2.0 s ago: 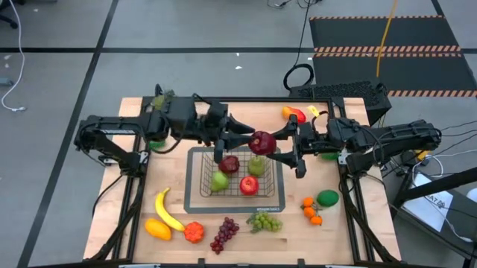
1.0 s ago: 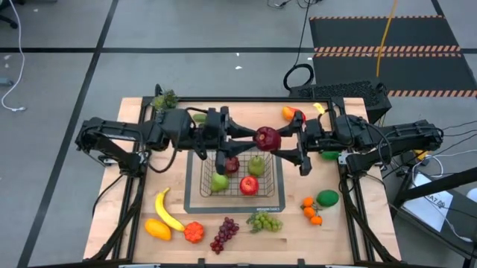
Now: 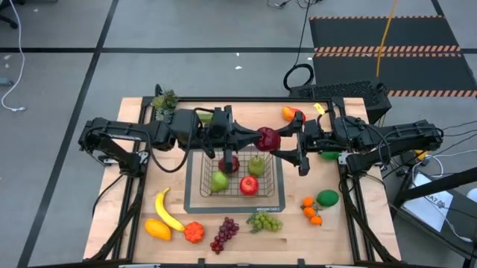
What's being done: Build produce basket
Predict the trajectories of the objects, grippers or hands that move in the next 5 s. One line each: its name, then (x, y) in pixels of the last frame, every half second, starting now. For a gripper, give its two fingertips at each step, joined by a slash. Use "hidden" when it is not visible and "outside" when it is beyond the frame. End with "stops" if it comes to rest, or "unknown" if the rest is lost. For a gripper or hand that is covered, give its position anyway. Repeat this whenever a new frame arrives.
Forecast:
dark red apple: (267, 139) (255, 129) (231, 112) (196, 94) (182, 93) (183, 93) (185, 94) (192, 103) (210, 122) (221, 144) (219, 158)
robot's left gripper: (263, 137)/(263, 137) (257, 130)/(257, 130) (221, 99)/(221, 99) (180, 77)/(180, 77) (171, 76)/(170, 76) (169, 85)/(169, 86) (172, 89)/(172, 90) (184, 97)/(183, 98) (212, 112)/(212, 112) (229, 139)/(229, 139) (221, 153)/(221, 153)
robot's right gripper: (270, 151)/(269, 134) (274, 159)/(271, 138) (279, 167)/(275, 146) (279, 167)/(275, 146) (279, 166)/(275, 145) (275, 145)/(276, 129) (270, 135)/(273, 124) (268, 135)/(273, 122) (273, 138)/(274, 125) (286, 135)/(287, 120) (289, 132)/(290, 116)

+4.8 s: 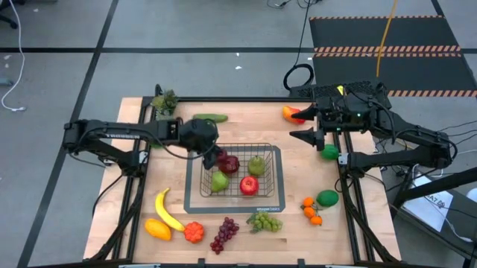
dark red apple: (229, 165) (238, 167) stops
robot's left gripper: (222, 151)/(222, 152) (218, 153)/(219, 156) (221, 146)/(223, 152) (205, 130)/(206, 137) (204, 123)/(208, 128) (208, 114)/(213, 118) (212, 112)/(217, 116) (212, 114)/(217, 118) (213, 115)/(218, 120) (213, 115)/(218, 120) (214, 122)/(218, 128)
robot's right gripper: (289, 133)/(291, 117) (287, 132)/(289, 116) (283, 127)/(287, 122) (269, 137)/(273, 134) (280, 111)/(287, 102) (290, 104)/(297, 91) (286, 111)/(292, 99) (289, 119)/(295, 108) (291, 123)/(298, 112) (291, 120)/(297, 111) (288, 115)/(297, 108)

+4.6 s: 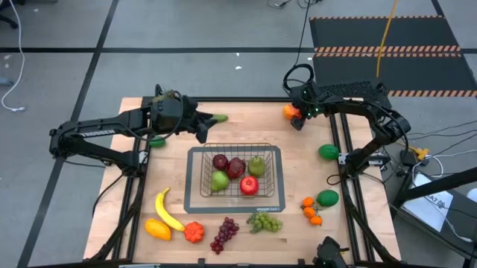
red-orange mango: (294, 112) (293, 106) (283, 121) (277, 117) (271, 113) (270, 110) (272, 107) (272, 108) (270, 117) (265, 146) (259, 170)
robot's left gripper: (214, 116)/(218, 121) (213, 124)/(217, 129) (212, 123)/(216, 129) (213, 134)/(216, 139) (211, 139)/(214, 145) (211, 139)/(214, 145) (211, 137)/(214, 142) (212, 135)/(216, 139) (212, 137)/(217, 141) (213, 142)/(217, 146) (213, 144)/(216, 149)
robot's right gripper: (291, 120)/(297, 111) (288, 114)/(296, 108) (279, 124)/(285, 123) (268, 118)/(269, 123) (269, 111)/(265, 116) (267, 115)/(265, 113) (267, 117)/(270, 102) (267, 117)/(271, 101) (267, 127)/(265, 116) (263, 153)/(264, 147) (255, 175)/(261, 174)

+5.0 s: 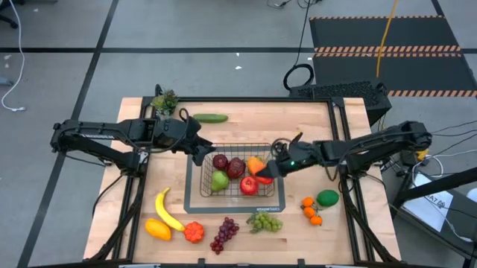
red-orange mango: (259, 170) (257, 170) (247, 171) (240, 175) (239, 182) stops
yellow mango: (157, 229) (157, 229) (157, 229) (157, 229) (157, 229) (157, 229) (157, 229) (158, 229) (159, 231) (161, 235) (167, 235)
robot's left gripper: (213, 144)/(216, 149) (211, 171)/(212, 177) (198, 176)/(198, 183) (192, 176)/(194, 183) (189, 188)/(192, 193) (172, 221)/(174, 228) (166, 222)/(163, 238) (156, 220)/(147, 240) (158, 221)/(150, 239) (159, 224)/(152, 237) (163, 229)/(157, 245)
robot's right gripper: (255, 175)/(261, 174) (252, 174)/(259, 173) (251, 175)/(259, 173) (254, 172)/(260, 170) (269, 174)/(268, 166) (276, 172)/(277, 161) (280, 171)/(279, 162) (276, 148)/(274, 143) (276, 145)/(273, 140) (266, 147)/(265, 144) (264, 150)/(265, 144)

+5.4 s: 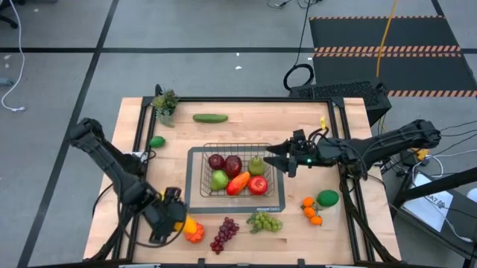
yellow mango: (183, 223) (212, 184) (228, 146) (238, 118) (239, 106) (240, 101) (236, 101) (233, 101) (229, 103) (226, 109) (223, 118)
robot's left gripper: (181, 215)/(176, 231) (210, 177)/(209, 194) (229, 142)/(235, 153) (240, 123)/(246, 125) (244, 120)/(247, 114) (243, 110)/(246, 106) (241, 103)/(242, 106) (234, 89)/(235, 107) (235, 94)/(236, 117) (231, 94)/(234, 116) (224, 111)/(225, 129)
robot's right gripper: (264, 158)/(266, 149) (274, 158)/(275, 146) (285, 155)/(287, 142) (288, 158)/(288, 145) (288, 159)/(288, 144) (288, 159)/(288, 144) (287, 157)/(288, 143) (283, 158)/(285, 148) (276, 148)/(272, 142) (262, 152)/(259, 146) (259, 148)/(258, 142)

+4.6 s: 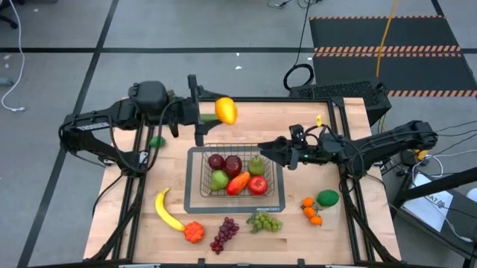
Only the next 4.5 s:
yellow mango: (226, 110) (222, 121) (221, 138) (223, 149) (225, 159) (229, 167) (233, 170) stops
robot's left gripper: (229, 97)/(231, 118) (222, 116)/(225, 133) (214, 141)/(221, 152) (215, 156)/(222, 164) (212, 160)/(222, 167) (221, 154)/(232, 162) (215, 139)/(223, 143) (197, 127)/(201, 131) (190, 118)/(193, 122) (190, 116)/(193, 120)
robot's right gripper: (260, 151)/(258, 145) (259, 147)/(258, 141) (261, 145)/(261, 138) (276, 132)/(277, 123) (289, 121)/(291, 109) (294, 122)/(296, 109) (284, 142)/(290, 136) (275, 149)/(280, 149) (268, 155)/(272, 156) (266, 159)/(272, 160)

